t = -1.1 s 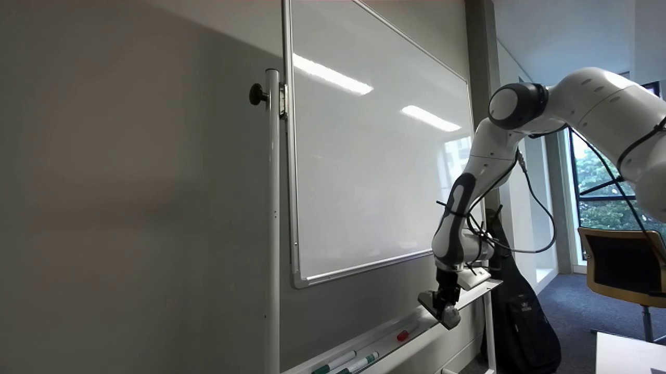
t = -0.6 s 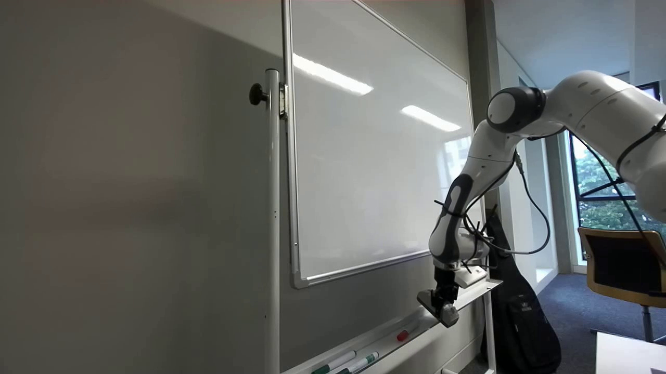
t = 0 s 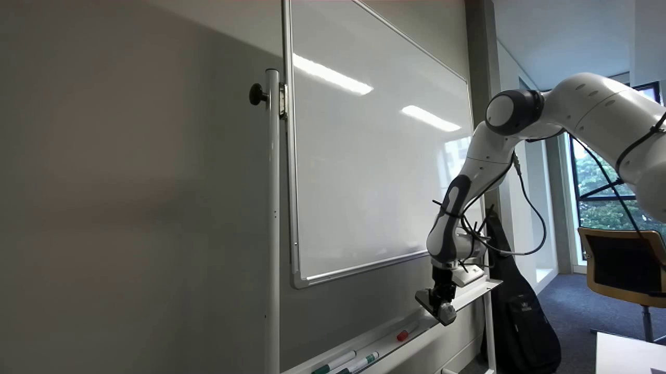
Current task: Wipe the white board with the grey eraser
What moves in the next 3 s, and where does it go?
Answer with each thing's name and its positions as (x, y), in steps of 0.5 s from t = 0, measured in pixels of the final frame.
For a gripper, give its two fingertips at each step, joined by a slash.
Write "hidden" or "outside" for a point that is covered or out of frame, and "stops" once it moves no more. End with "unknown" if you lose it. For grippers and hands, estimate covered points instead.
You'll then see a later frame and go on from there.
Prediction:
gripper: (446, 312)/(437, 317) (445, 312)/(437, 317) (448, 308)/(435, 317) (449, 303)/(436, 311) (455, 278)/(441, 284) (474, 252)/(458, 255) (480, 241)/(464, 243)

